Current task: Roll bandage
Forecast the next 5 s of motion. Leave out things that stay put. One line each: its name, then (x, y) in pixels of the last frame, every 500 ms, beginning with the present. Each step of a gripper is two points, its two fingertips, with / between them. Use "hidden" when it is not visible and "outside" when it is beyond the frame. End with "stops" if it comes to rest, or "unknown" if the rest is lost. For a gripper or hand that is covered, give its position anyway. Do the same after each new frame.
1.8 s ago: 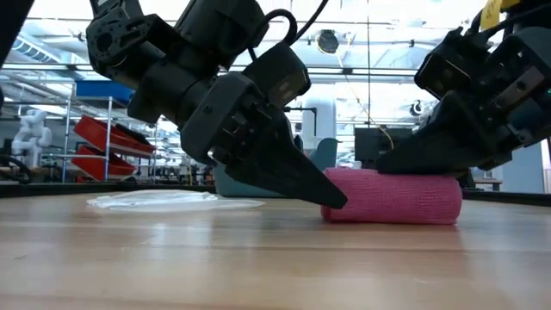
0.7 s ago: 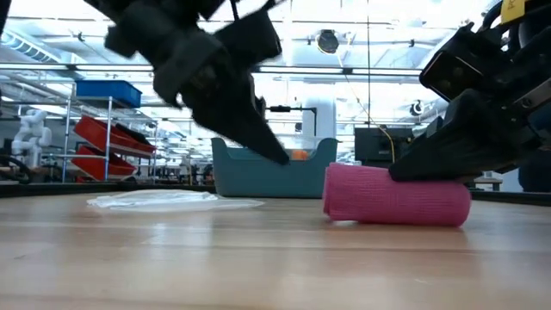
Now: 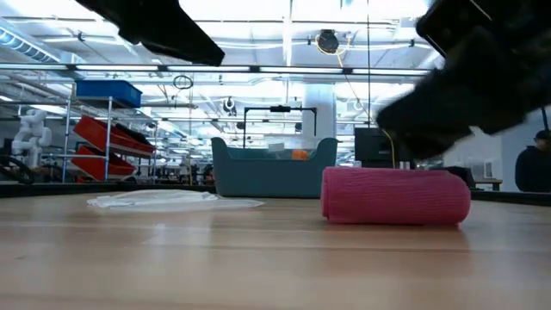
pink bandage roll: (395, 196) (395, 196) (406, 197) (416, 197) (427, 197) stops
clear zipper bag: (172, 201) (172, 201) (190, 202) (208, 203) (226, 203) (226, 203) (226, 203) (226, 204) (226, 204) (232, 198) (247, 182)
robot's left gripper: (223, 62)/(224, 58) (195, 81)/(194, 76) (173, 124)/(170, 121) (169, 130)/(166, 127) (155, 137)/(157, 135) (158, 134)/(162, 132) (159, 133)/(163, 132) (162, 132)/(165, 134) (168, 137)/(172, 139) (169, 137)/(173, 140) (175, 134)/(179, 134)
robot's right gripper: (377, 121)/(377, 121) (282, 107)/(281, 112) (229, 155)/(228, 150) (214, 212)/(213, 202) (257, 196)/(254, 195) (224, 147)/(221, 147) (210, 142)/(210, 144) (199, 169)/(201, 166) (217, 190)/(218, 187) (220, 199)/(220, 198) (227, 168)/(227, 168)

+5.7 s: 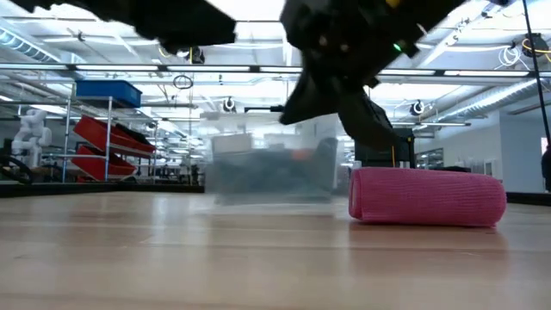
clear zipper bag: (269, 160) (293, 157) (302, 151) (304, 144) (289, 130) (263, 146) (296, 158) (291, 152) (306, 165) (300, 174) (304, 173)
robot's left gripper: (236, 39)/(235, 29) (286, 83)/(287, 81) (285, 98)/(287, 98) (284, 106)/(284, 106) (274, 97)/(274, 97) (271, 88)/(271, 88) (272, 121)/(272, 121) (265, 115)/(265, 115) (281, 131)/(281, 131) (281, 141)/(281, 141) (284, 150)/(284, 150)
robot's right gripper: (284, 118)/(284, 118) (309, 104)/(309, 104) (314, 95)/(314, 95) (315, 90)/(315, 90) (310, 106)/(310, 106) (319, 170)/(319, 169) (320, 109)/(322, 111) (341, 74)/(340, 85) (302, 121)/(304, 119) (313, 179)/(313, 179) (317, 168)/(316, 166)

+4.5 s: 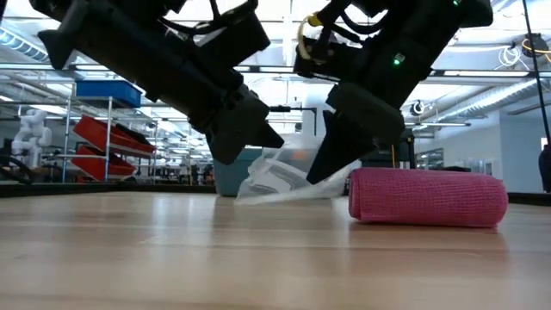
pink bandage roll: (428, 197) (428, 197) (428, 197) (428, 197) (414, 181) (379, 142) (353, 178) (358, 184) (351, 188) (350, 191) (361, 192)
clear zipper bag: (300, 174) (304, 173) (308, 173) (311, 174) (311, 174) (307, 180) (293, 186) (275, 173) (273, 176) stops
robot's left gripper: (281, 141)/(281, 141) (284, 150)/(284, 150) (287, 147)/(287, 147) (292, 161)/(292, 161) (293, 160)/(293, 160) (292, 171)/(292, 171) (292, 172)/(292, 172) (295, 160)/(295, 160) (305, 156)/(305, 156) (307, 174)/(307, 174) (307, 173)/(307, 173)
robot's right gripper: (313, 179)/(313, 179) (317, 168)/(316, 166) (398, 132)/(380, 145) (422, 193)/(402, 194) (405, 209)/(404, 210) (365, 151)/(369, 155) (332, 178)/(337, 184) (341, 192)/(346, 198) (335, 197)/(341, 204) (325, 179)/(339, 199) (367, 133)/(382, 167)

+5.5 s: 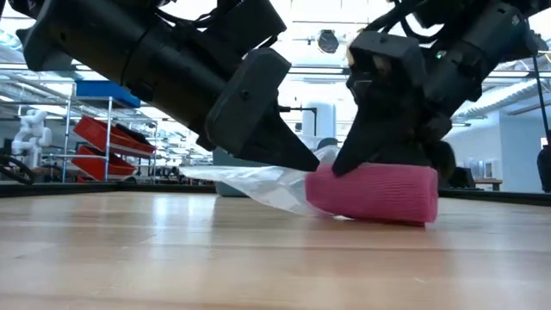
pink bandage roll: (371, 193) (375, 194) (376, 195) (366, 193) (327, 182) (320, 186) (333, 192) (352, 130) (350, 75) (333, 93) (331, 99)
clear zipper bag: (274, 181) (288, 180) (291, 182) (284, 183) (260, 186) (266, 186) (307, 189) (335, 127) (341, 79) (330, 88) (325, 91)
robot's left gripper: (315, 163)/(315, 163) (314, 165)/(314, 165) (311, 169)/(311, 169) (310, 169)/(310, 169) (311, 171)/(311, 171) (315, 168)/(315, 168) (309, 178)/(309, 178) (312, 83)/(312, 83) (294, 13)/(294, 13) (293, 25)/(293, 25) (293, 24)/(293, 24)
robot's right gripper: (340, 170)/(356, 190) (347, 125)/(360, 154) (483, 118)/(483, 144) (428, 208)/(431, 215) (353, 183)/(355, 186) (321, 177)/(323, 179) (349, 149)/(349, 154) (435, 5)/(425, 21) outside outside/(373, 4) (363, 33)/(360, 36)

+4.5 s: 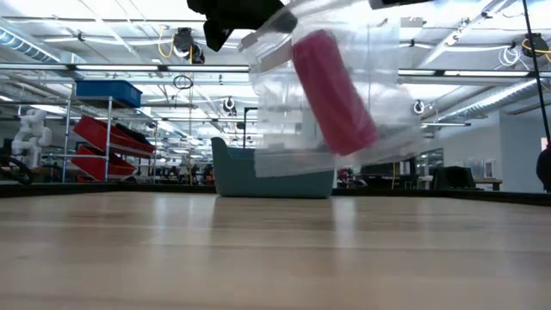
pink bandage roll: (333, 93) (331, 99) (338, 108) (373, 86) (381, 76) (379, 64) (382, 72) (365, 82) (337, 99) (324, 116) (315, 129)
clear zipper bag: (330, 88) (325, 91) (330, 97) (364, 78) (372, 70) (373, 60) (376, 68) (361, 72) (340, 86) (330, 100) (320, 111)
robot's left gripper: (293, 25)/(293, 25) (293, 24)/(293, 24) (287, 18)/(290, 9) (244, 58)/(248, 50) (254, 44)/(254, 35) (283, 65)/(286, 60) (285, 51)/(287, 45) (285, 48)/(285, 48) (281, 32)/(281, 32) (271, 53)/(271, 53) (271, 55)/(271, 55)
robot's right gripper: outside/(373, 4) (363, 33)/(360, 36) (372, 49)/(372, 49) (390, 4)/(390, 4) outside outside outside outside (395, 43)/(395, 43) outside (291, 11)/(292, 22)

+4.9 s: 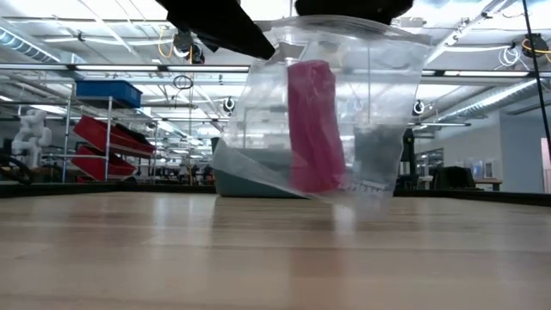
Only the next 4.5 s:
pink bandage roll: (315, 127) (317, 137) (319, 143) (319, 141) (295, 145) (276, 145) (277, 140) (281, 135) (286, 129) (287, 128)
clear zipper bag: (320, 109) (317, 117) (314, 122) (313, 123) (300, 129) (296, 131) (299, 127) (303, 121) (307, 116) (306, 116)
robot's left gripper: (271, 54)/(271, 54) (271, 58)/(271, 58) (266, 63)/(266, 63) (268, 60)/(268, 60) (265, 58)/(265, 58) (266, 50)/(266, 50) (269, 49)/(269, 49) (268, 46)/(268, 46) (265, 32)/(265, 32) (266, 32)/(266, 32)
robot's right gripper: (302, 11)/(301, 22) (265, 35)/(266, 43) (265, 30)/(265, 31) (261, 31)/(261, 37) (268, 47)/(268, 47) (298, 62)/(298, 62) (347, 74)/(347, 74) (407, 83)/(407, 83) (378, 8)/(367, 24) (324, 31)/(319, 47)

